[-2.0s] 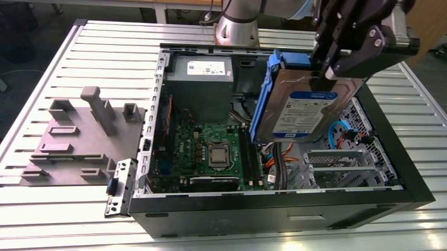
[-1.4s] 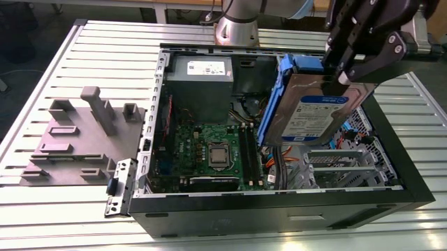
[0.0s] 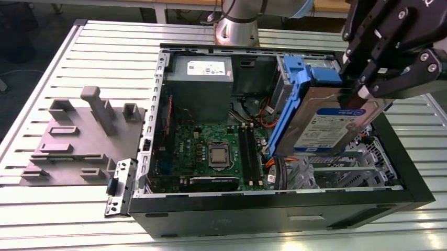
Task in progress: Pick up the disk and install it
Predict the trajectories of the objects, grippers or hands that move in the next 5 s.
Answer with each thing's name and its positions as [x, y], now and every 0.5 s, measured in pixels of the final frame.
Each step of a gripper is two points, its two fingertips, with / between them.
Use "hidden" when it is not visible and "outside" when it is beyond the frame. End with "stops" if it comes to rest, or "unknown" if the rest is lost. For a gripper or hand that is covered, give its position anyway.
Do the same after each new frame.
hard disk in blue caddy: [329, 116] [339, 118] [351, 120] [364, 121] [372, 122] [376, 122] [378, 123] [380, 125] [381, 127] [379, 127] [378, 127]
gripper: [339, 85]/[347, 101] [349, 87]/[358, 103] [363, 88]/[372, 105] [377, 88]/[387, 105] [390, 88]/[401, 105] [395, 88]/[406, 105] [396, 89]/[407, 105] [399, 90]/[410, 106] [399, 94]/[410, 110] [396, 96]/[406, 112] [394, 97]/[404, 112]

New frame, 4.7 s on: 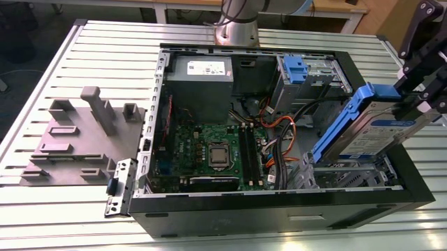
hard disk in blue caddy: [379, 127] [377, 128] [376, 129] [375, 129] [374, 130] [373, 130] [371, 132] [368, 135] [365, 138] [361, 141] [358, 144]
gripper: [395, 96]/[405, 112] [393, 98]/[403, 113] [392, 98]/[402, 114] [391, 99]/[401, 115] [390, 99]/[400, 115] [390, 100]/[399, 115] [387, 103]/[396, 119] [383, 108]/[391, 124] [379, 113]/[387, 128] [375, 117]/[383, 132] [371, 122]/[379, 137]

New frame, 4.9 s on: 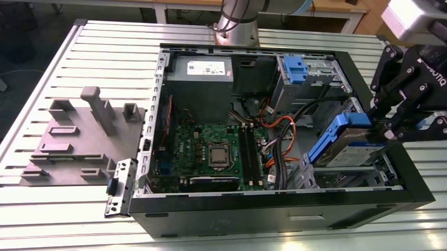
hard disk in blue caddy: [358, 144] [355, 145] [352, 147] [349, 149] [346, 152] [344, 154] [342, 155] [340, 156] [339, 157] [336, 160] [329, 167]
gripper: [373, 120]/[380, 136] [368, 126]/[375, 141] [365, 130]/[372, 145] [362, 134]/[369, 148] [359, 137]/[365, 152] [357, 140]/[363, 154] [355, 142]/[361, 156] [352, 145]/[358, 159] stops

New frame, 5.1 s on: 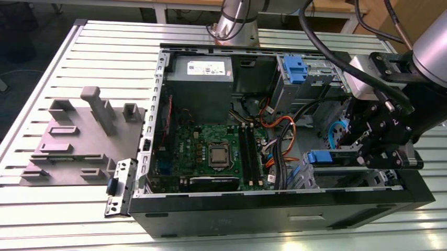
gripper: [350, 145]/[358, 163] [349, 144]/[356, 162] [350, 143]/[357, 161] [350, 142]/[358, 160] [351, 142]/[359, 160] [351, 142]/[359, 160] [351, 141]/[359, 159] [353, 139]/[361, 158] stops

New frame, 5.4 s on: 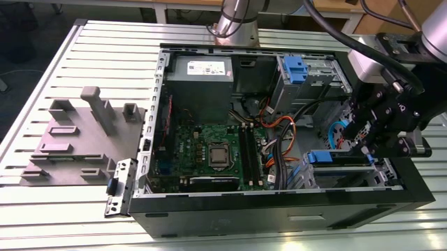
gripper: [353, 135]/[361, 153] [353, 134]/[360, 152] [353, 134]/[361, 152] [354, 134]/[362, 152] [355, 134]/[363, 151] [354, 132]/[362, 149] [353, 129]/[360, 146] [351, 126]/[359, 143] [351, 125]/[359, 142] [353, 122]/[361, 139] [353, 121]/[361, 138]

